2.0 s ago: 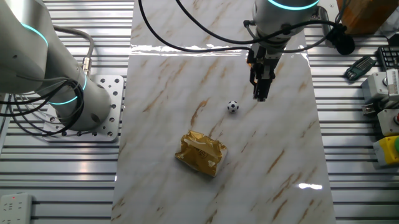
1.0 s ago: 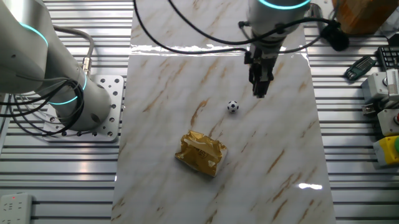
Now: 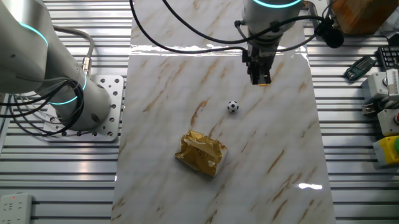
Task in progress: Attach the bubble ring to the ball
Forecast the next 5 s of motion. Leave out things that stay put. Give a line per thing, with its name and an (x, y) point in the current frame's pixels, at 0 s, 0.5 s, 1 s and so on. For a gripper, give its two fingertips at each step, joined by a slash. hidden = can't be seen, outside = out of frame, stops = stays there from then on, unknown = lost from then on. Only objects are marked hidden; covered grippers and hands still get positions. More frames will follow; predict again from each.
gripper: (254, 80)/(254, 81) (254, 79)/(254, 79) (255, 78)/(255, 78) (255, 79)/(255, 79) (258, 66)/(258, 66) (257, 55)/(257, 55) (255, 58)/(255, 58) (255, 61)/(255, 61) stops

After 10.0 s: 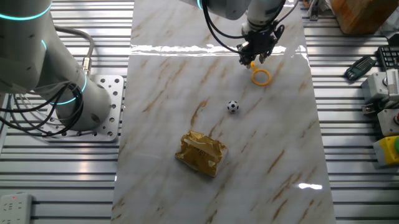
yellow bubble ring wand: (258, 73) (258, 73) (258, 73) (258, 73) (258, 72) (258, 70) (258, 69) (256, 64) (253, 62) (252, 68) (253, 83)
gripper: (249, 68)/(260, 64) (249, 68)/(260, 64) (249, 69)/(260, 65) (249, 69)/(259, 65) (251, 68)/(257, 66) (253, 68)/(256, 67) (254, 64)/(257, 63) (255, 58)/(258, 58) (255, 54)/(258, 55) (258, 58)/(260, 60) (261, 76)/(263, 78)

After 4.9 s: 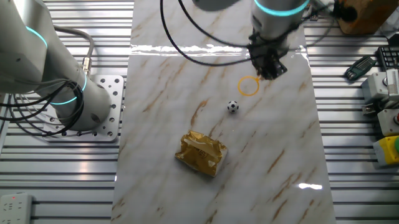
yellow bubble ring wand: (253, 82) (252, 85) (246, 87) (243, 90) (241, 93) (240, 96) (240, 98) (239, 100) (239, 101) stops
gripper: (261, 76)/(263, 78) (259, 79)/(261, 81) (253, 81)/(255, 84) (249, 84)/(251, 87) (248, 88)/(249, 91) (247, 91)/(249, 93) (247, 93)/(249, 96) (247, 95)/(248, 98) (246, 96)/(248, 99) stops

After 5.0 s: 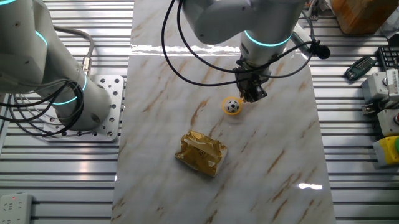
gripper: (244, 97)/(246, 100) (244, 98)/(246, 100) (244, 98)/(246, 101) (244, 98)/(246, 101) (244, 99)/(246, 101) (244, 99)/(246, 102) (244, 99)/(246, 102) (244, 99)/(246, 102) (243, 98)/(247, 103) (246, 97)/(250, 102) (269, 81)/(273, 86)

